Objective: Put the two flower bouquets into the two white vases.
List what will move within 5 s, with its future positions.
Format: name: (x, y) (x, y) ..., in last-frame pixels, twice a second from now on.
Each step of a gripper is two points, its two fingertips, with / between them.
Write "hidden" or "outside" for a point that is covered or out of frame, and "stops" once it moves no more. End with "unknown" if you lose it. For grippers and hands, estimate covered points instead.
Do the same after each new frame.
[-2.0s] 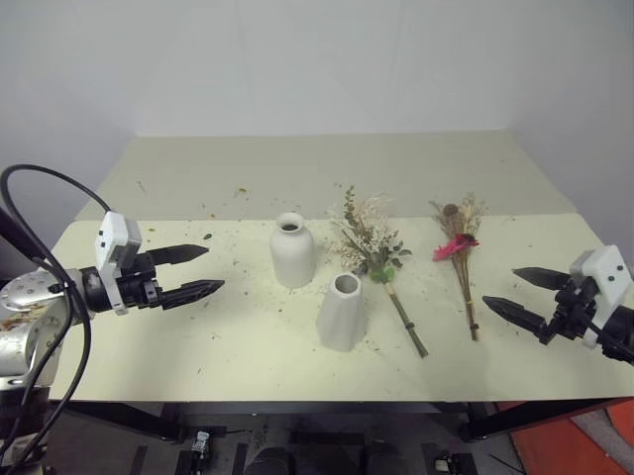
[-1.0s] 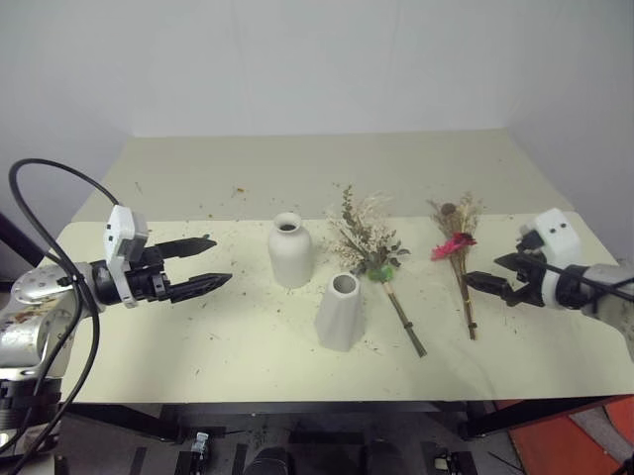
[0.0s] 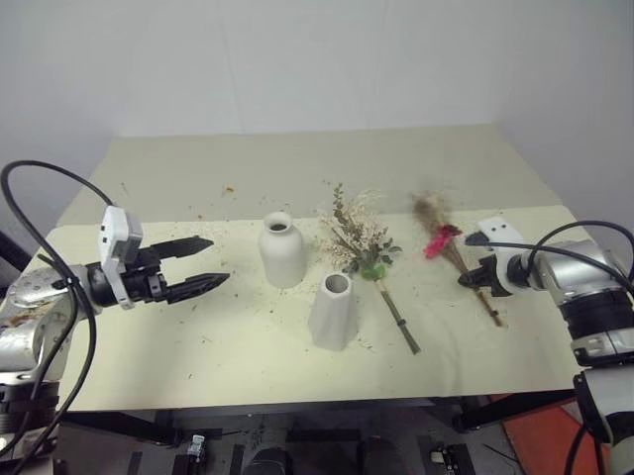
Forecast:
bouquet with magenta daisies: (450, 249) (459, 151) (379, 75) (286, 61) (259, 73) (249, 78) (255, 98) (267, 120) (278, 143) (291, 149) (293, 150)
left gripper: (214, 242)/(230, 275) (194, 228)/(212, 261) (185, 224)/(204, 260) (184, 227)/(203, 262) (180, 230)/(200, 264) (180, 233)/(201, 267) (181, 230)/(202, 265) (182, 228)/(203, 263) (185, 228)/(206, 263) (195, 227)/(214, 261) (208, 227)/(225, 262)
right gripper: (464, 274)/(458, 281) (458, 209)/(453, 212) (365, 149)/(360, 151) (282, 129)/(276, 131) (258, 146)/(252, 148) (254, 153)/(248, 155) (260, 163)/(240, 173) (271, 173)/(235, 192) (282, 182)/(235, 215) (297, 197)/(273, 231) (354, 209)/(337, 244)

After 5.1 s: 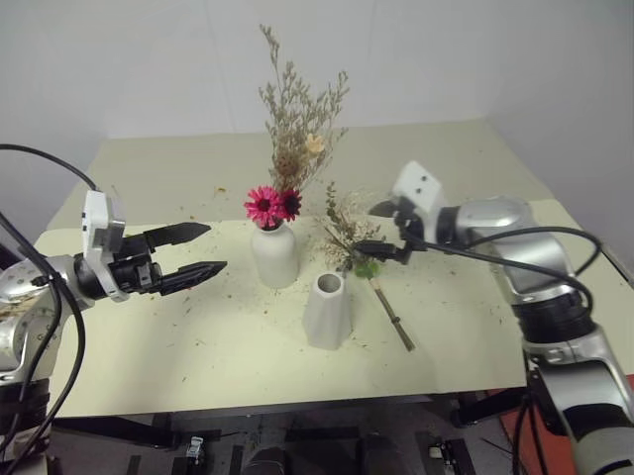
cream bouquet with pale pink roses: (363, 255) (364, 255) (363, 253) (364, 251) (419, 193) (494, 100) (417, 94) (339, 87) (314, 115) (297, 146) (280, 176)
left gripper: (211, 228)/(228, 262) (228, 234)/(237, 272) (218, 243)/(222, 283) (206, 256)/(208, 299) (204, 258)/(204, 301) (209, 254)/(208, 296) (212, 254)/(210, 296) (214, 254)/(213, 296) (214, 254)/(213, 295) (215, 253)/(214, 294) (219, 251)/(217, 293)
right gripper: (368, 212)/(352, 246) (410, 263)/(391, 290) (393, 275)/(380, 290) (383, 272)/(376, 279) (416, 230)/(411, 233) (455, 161)/(449, 162) (385, 160)/(379, 161) (316, 159)/(310, 160) (298, 186)/(292, 190) (301, 205)/(287, 218) (326, 209)/(303, 236)

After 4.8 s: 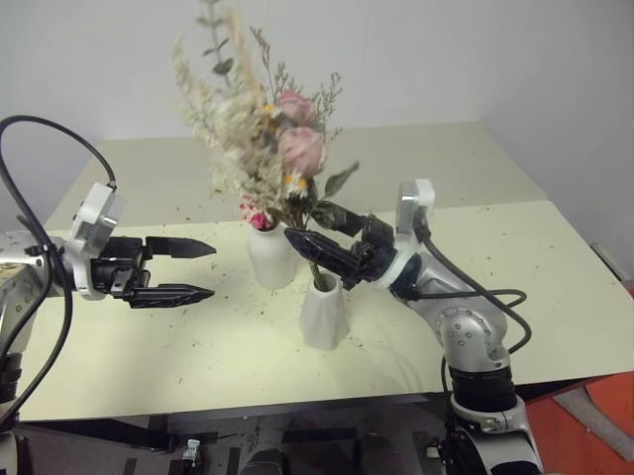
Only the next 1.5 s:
cream bouquet with pale pink roses: (279, 167) (282, 190) (289, 215) (293, 220)
right gripper: (309, 205)/(283, 231) (350, 216)/(332, 243) (408, 231)/(391, 257) (476, 254)/(456, 282)

